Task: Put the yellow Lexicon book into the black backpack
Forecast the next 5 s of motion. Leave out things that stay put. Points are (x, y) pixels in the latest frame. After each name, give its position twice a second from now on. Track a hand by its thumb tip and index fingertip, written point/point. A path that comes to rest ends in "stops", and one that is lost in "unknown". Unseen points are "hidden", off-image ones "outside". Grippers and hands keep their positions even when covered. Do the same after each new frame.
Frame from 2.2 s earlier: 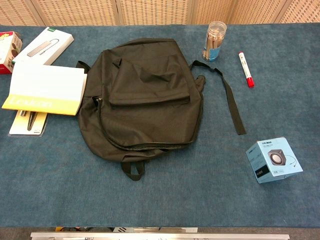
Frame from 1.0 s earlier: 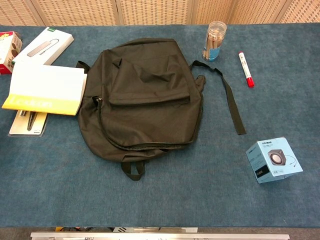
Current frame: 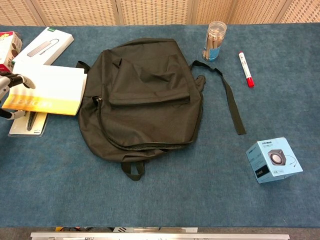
yellow and white Lexicon book: (45, 89) (45, 89) (50, 86) (51, 77) (49, 74) (42, 70) (35, 67) (27, 75) (24, 79) (21, 81) (19, 82)
left robot hand: (25, 113)/(34, 88) (30, 113)/(39, 89) (37, 101)/(38, 83) (37, 91)/(36, 78) (31, 85)/(33, 79) (22, 80)/(21, 76) outside outside outside outside outside
right robot hand: outside outside outside outside outside outside (262, 95)/(251, 74) (228, 124)/(212, 99) (189, 141)/(171, 116) (165, 150)/(147, 125) (156, 141)/(140, 120)

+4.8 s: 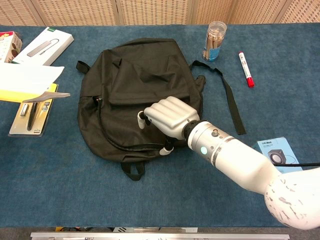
yellow and white Lexicon book: (20, 82) (18, 82) (19, 79) (33, 83) (53, 93) (73, 100) (93, 102) (104, 99) (109, 94) (106, 91) (108, 89)
black backpack: (140, 101) (139, 101) (138, 100) (137, 98) (133, 93) (129, 89) (125, 87) (123, 87) (121, 86) (118, 85) (118, 85)
left robot hand: outside outside outside outside (6, 102)/(9, 95) (34, 102)/(36, 97) (59, 104)/(61, 98) (73, 101)/(75, 96) (83, 98)/(84, 93) (84, 98)/(83, 94) (90, 98)/(89, 94)
right robot hand: (161, 153)/(142, 127) (148, 122)/(137, 110) (143, 87)/(136, 82) (125, 47)/(119, 40) (118, 25)/(112, 16) (107, 15)/(100, 6) (94, 17)/(87, 8) (90, 17)/(83, 8) (88, 13)/(82, 3) (87, 10)/(81, 1) (86, 10)/(81, 1)

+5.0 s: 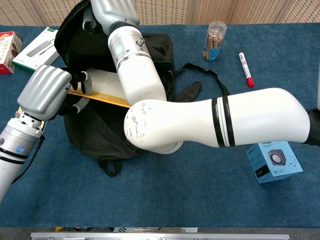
yellow and white Lexicon book: (108, 89) (118, 86) (120, 88) (117, 98) (115, 102) (115, 103) stops
left robot hand: (90, 98)/(89, 94) (98, 96)/(98, 91) (100, 99)/(103, 88) (98, 106)/(107, 78) (87, 110)/(97, 81) (89, 112)/(94, 94) (91, 109)/(95, 97) (90, 109)/(94, 96) (91, 108)/(94, 96) (87, 109)/(90, 97) (98, 107)/(102, 95)
right robot hand: (86, 10)/(81, 1) (86, 10)/(81, 1) (87, 10)/(81, 1) (90, 9)/(83, 1) (91, 10)/(84, 1) (92, 10)/(85, 2) (94, 10)/(86, 2) stops

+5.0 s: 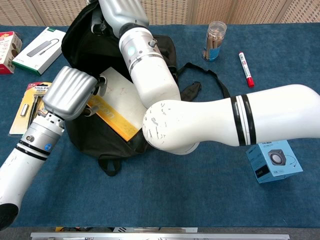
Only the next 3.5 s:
black backpack: (120, 85) (121, 86) (122, 89) (124, 97) stops
left robot hand: (98, 107)/(102, 95) (101, 107)/(105, 95) (60, 110)/(62, 95) (36, 111)/(35, 96) (20, 109)/(17, 92) (12, 106)/(9, 89) outside outside
right robot hand: (95, 11)/(88, 2) (97, 10)/(90, 2) (102, 25)/(94, 17) (103, 82)/(87, 60) (106, 104)/(82, 46) (153, 81)/(132, 29) (259, 59)/(251, 43) outside

